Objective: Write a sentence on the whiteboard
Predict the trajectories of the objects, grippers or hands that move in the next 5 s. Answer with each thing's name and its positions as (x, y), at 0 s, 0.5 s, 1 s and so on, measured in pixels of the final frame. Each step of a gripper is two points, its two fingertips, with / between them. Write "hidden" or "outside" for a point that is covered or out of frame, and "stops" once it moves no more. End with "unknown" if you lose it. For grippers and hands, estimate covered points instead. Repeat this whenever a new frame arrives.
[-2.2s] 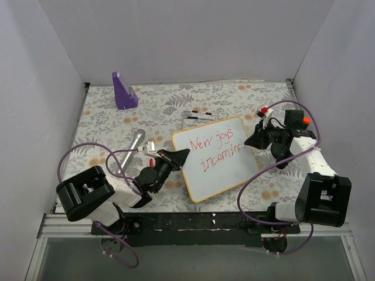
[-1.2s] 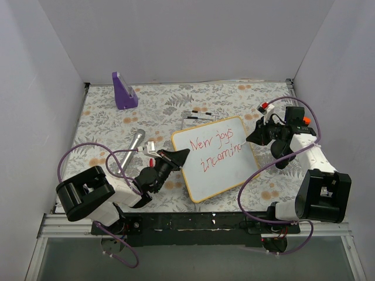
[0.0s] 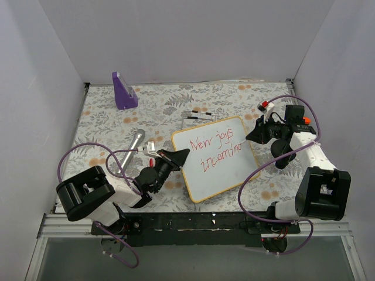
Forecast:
yellow-framed whiteboard: (216, 157) (216, 157) (216, 157) (216, 157) (216, 157) (215, 157) (214, 158) (215, 159) (217, 157) (212, 138) (209, 118)
white marker with red tip: (251, 136) (251, 140) (251, 145) (250, 150) (251, 146) (255, 141) (258, 145) (258, 148) stops
robot's left gripper: (188, 149)/(189, 149) (188, 149)/(189, 149) (188, 149)/(189, 149) (188, 149)/(189, 149) (188, 149)/(189, 149) (188, 149)/(189, 149) (187, 150)/(188, 150) (189, 150)/(189, 150) (190, 147)/(191, 147) (189, 128)/(190, 128) (186, 108)/(187, 108)
robot's right gripper: (246, 136)/(247, 136) (246, 140)/(247, 139) (246, 147)/(247, 146) (245, 152)/(246, 151) (243, 150)/(244, 149) (255, 136)/(256, 135) (254, 144)/(255, 143) (254, 146)/(255, 145) stops

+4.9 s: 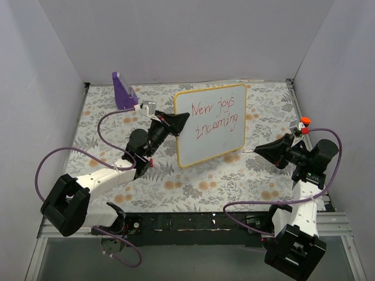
yellow-framed whiteboard: (211, 124) (203, 102) (199, 109) (198, 109) (198, 106) (198, 106) (198, 103) (198, 101) (197, 105) (196, 109) (197, 110)
robot's left gripper: (187, 112)/(188, 112) (176, 89)/(177, 89) (175, 90)/(175, 90) (174, 88)/(174, 89) (174, 86)/(174, 86) (174, 86)/(174, 86) (174, 82)/(174, 82) (176, 83)/(176, 83) (177, 87)/(177, 87) (172, 93)/(172, 93) (173, 93)/(173, 93)

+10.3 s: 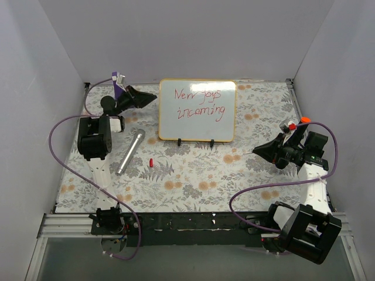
robot's left gripper: (153, 95)/(156, 96) (135, 88)/(145, 86) (141, 139)/(150, 130) (153, 161)/(168, 154) (147, 163)/(155, 161) (147, 164)/(152, 164) (147, 166)/(152, 166) (146, 166)/(152, 165) (147, 166)/(152, 165) (147, 165)/(153, 165) (151, 164)/(154, 164)

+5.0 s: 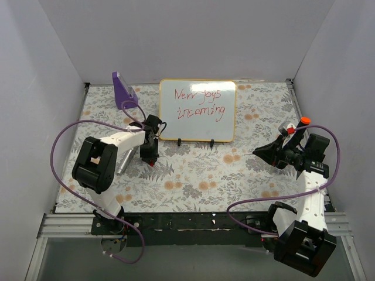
white marker with red tip: (256, 152) (255, 153) (249, 155) (240, 158) (235, 159) (230, 160) (226, 161) (224, 163) stops
red marker cap: (152, 162) hidden hidden hidden hidden hidden (210, 174) (211, 174) (212, 174) (214, 173) (215, 173)
robot's left gripper: (151, 164)/(154, 164) (178, 164)/(180, 165) (195, 167)/(197, 168) (200, 171)/(202, 172) (204, 175)/(206, 176) (207, 174)/(208, 176) (209, 174)/(210, 176) (210, 175)/(211, 176) (211, 175)/(213, 177) (213, 173)/(214, 175) (216, 171)/(217, 173)
robot's right gripper: (254, 150)/(255, 149) (253, 150)/(254, 149) (249, 151)/(250, 150) (238, 156)/(238, 155) (229, 157)/(229, 157) (224, 159)/(225, 158) (224, 158)/(224, 158) (222, 160)/(222, 160) (222, 161)/(222, 160) (221, 161)/(221, 161) (220, 163)/(220, 162)

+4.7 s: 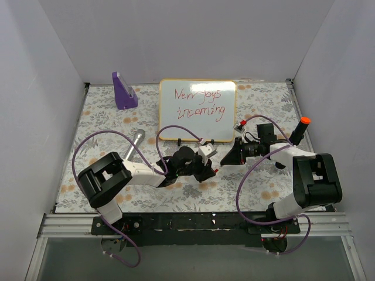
robot's left gripper: (214, 172)/(215, 174) (215, 170)/(217, 173) (212, 167)/(217, 172) (200, 157)/(213, 169) (212, 173)/(220, 183) (216, 174)/(217, 176) (216, 169)/(217, 171) (215, 169)/(216, 170) (215, 169)/(216, 171) (212, 172)/(213, 173) (210, 175)/(212, 177)

